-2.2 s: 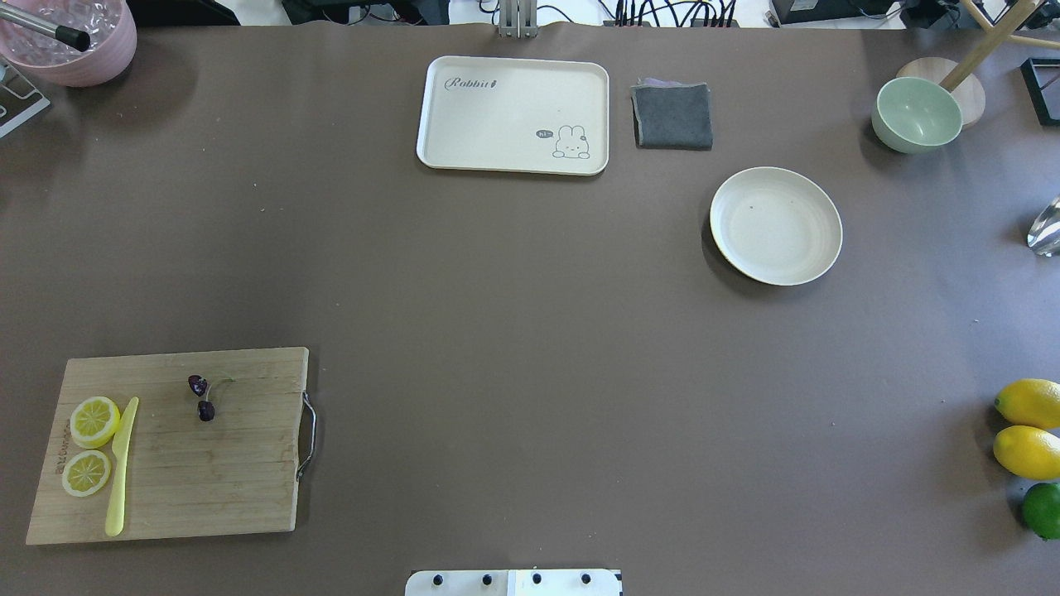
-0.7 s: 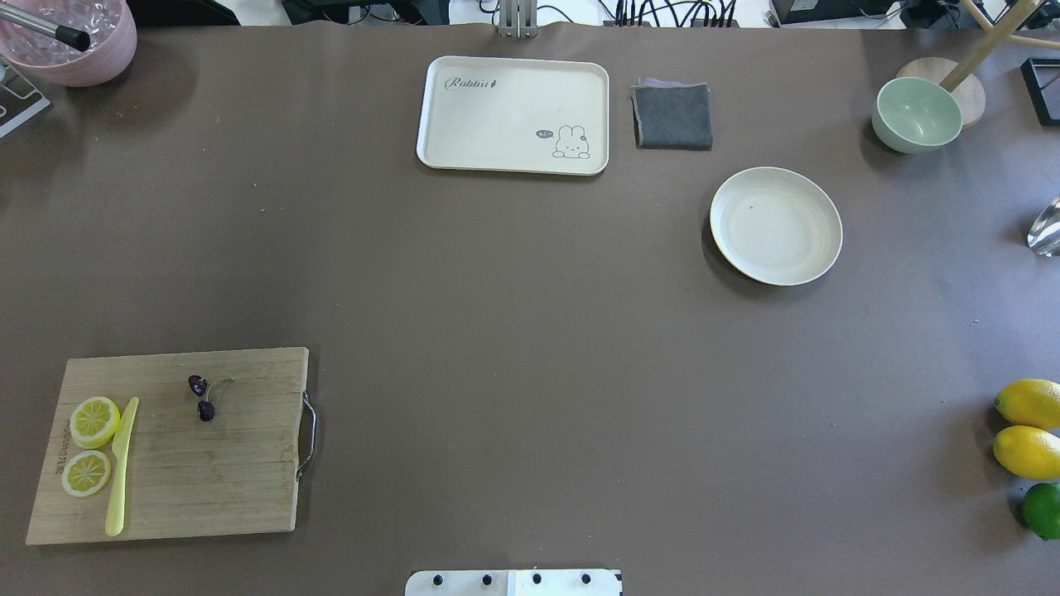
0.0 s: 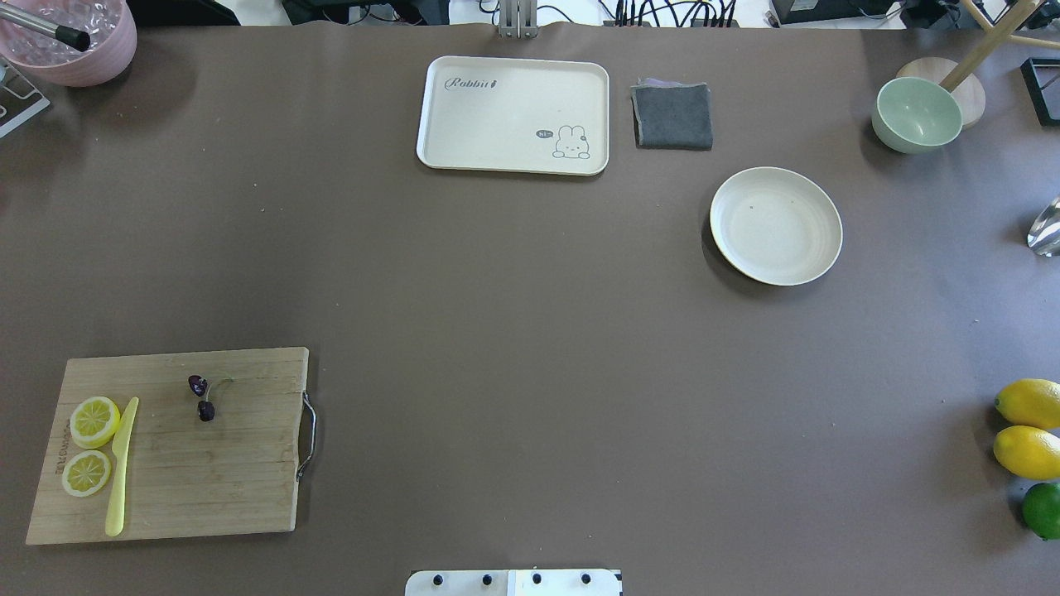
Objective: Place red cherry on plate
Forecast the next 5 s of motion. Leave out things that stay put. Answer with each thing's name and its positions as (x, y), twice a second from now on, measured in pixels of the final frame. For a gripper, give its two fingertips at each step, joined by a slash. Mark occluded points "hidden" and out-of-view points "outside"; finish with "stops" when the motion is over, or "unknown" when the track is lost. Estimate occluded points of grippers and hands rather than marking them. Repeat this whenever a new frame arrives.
round cream plate: (775, 225) (775, 225) (775, 225) (775, 225) (775, 225) (775, 225) (766, 232) (747, 220) (723, 198) (599, 221) (540, 265)
robot's right gripper: outside outside (1030, 182)/outside (942, 201)/(994, 200) (838, 227)/(888, 224) (812, 242)/(852, 239) (816, 236)/(827, 236) (815, 217)/(818, 217) (785, 201)/(787, 202) (667, 223)/(669, 224) (576, 278)/(579, 279)

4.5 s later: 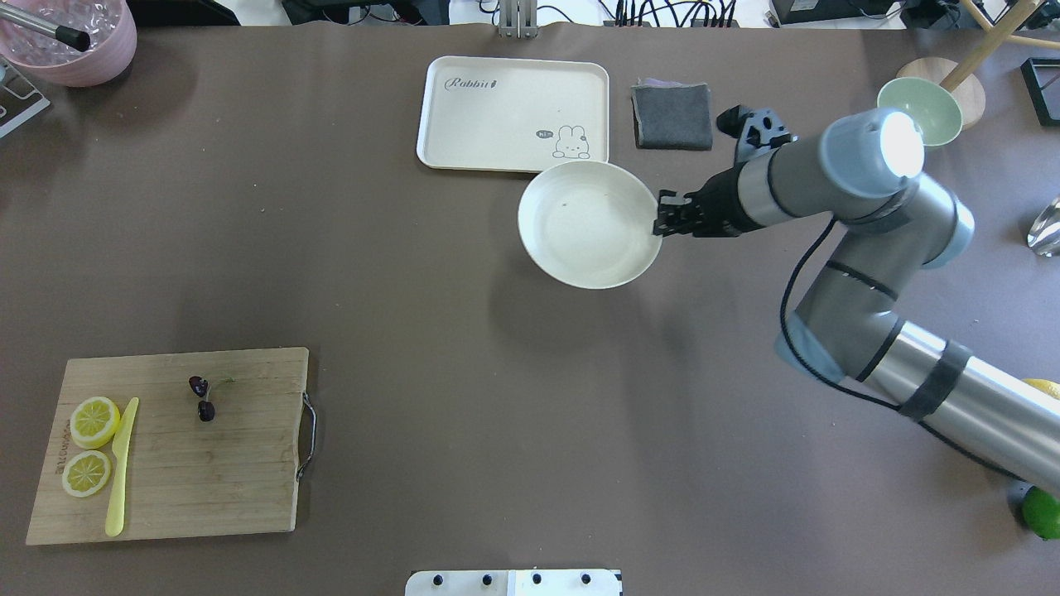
round cream plate: (590, 223) (536, 268) (504, 299) stops
robot's left gripper: outside outside outside outside (43, 163)/(97, 173) (130, 264)/(191, 270) (142, 350)/(207, 351) (160, 381)/(220, 382) (171, 386)/(215, 387) (184, 387)/(205, 388) (194, 377)/(199, 377)
robot's right gripper: (657, 227)/(660, 228) (574, 281)/(576, 282) (572, 299)/(574, 300) (570, 287)/(591, 291) (603, 229)/(660, 242) (668, 198)/(726, 205) stops

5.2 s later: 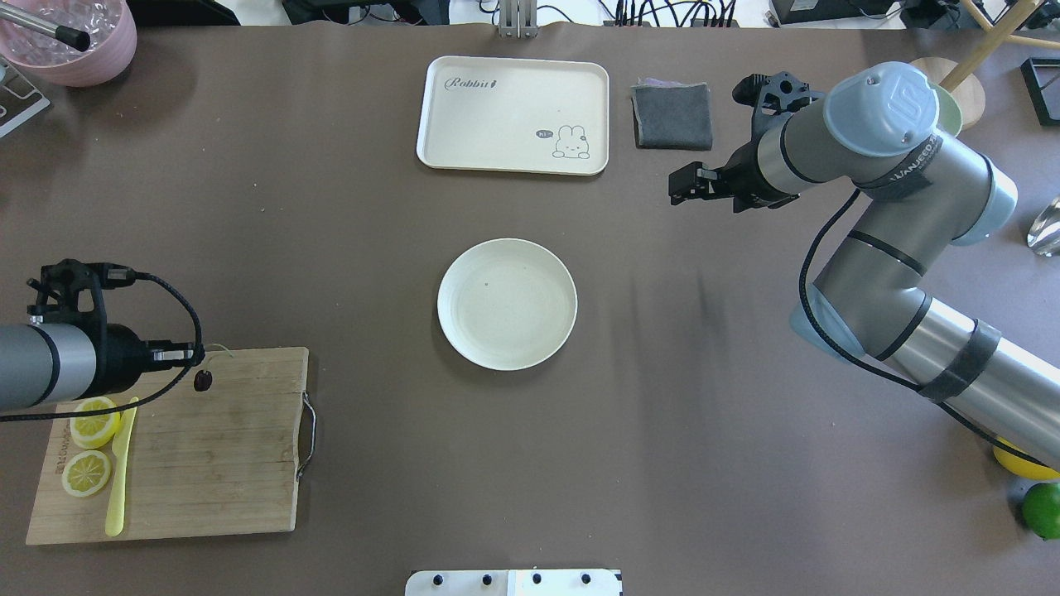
pair of dark red cherries: (200, 366) (324, 291) (453, 296) (512, 308) stops
robot's left gripper: (192, 355)/(197, 355) (309, 277)/(315, 276) (469, 285)/(474, 284) (502, 295)/(509, 294) (461, 279)/(508, 276) (354, 206)/(421, 218) (176, 109)/(246, 136) outside/(77, 104) outside outside outside
robot's right gripper: (675, 198)/(732, 205) (678, 197)/(735, 204) (682, 196)/(739, 203) (685, 193)/(742, 201) (694, 180)/(752, 189) (808, 162)/(867, 168) (983, 169)/(1049, 165) outside outside outside outside

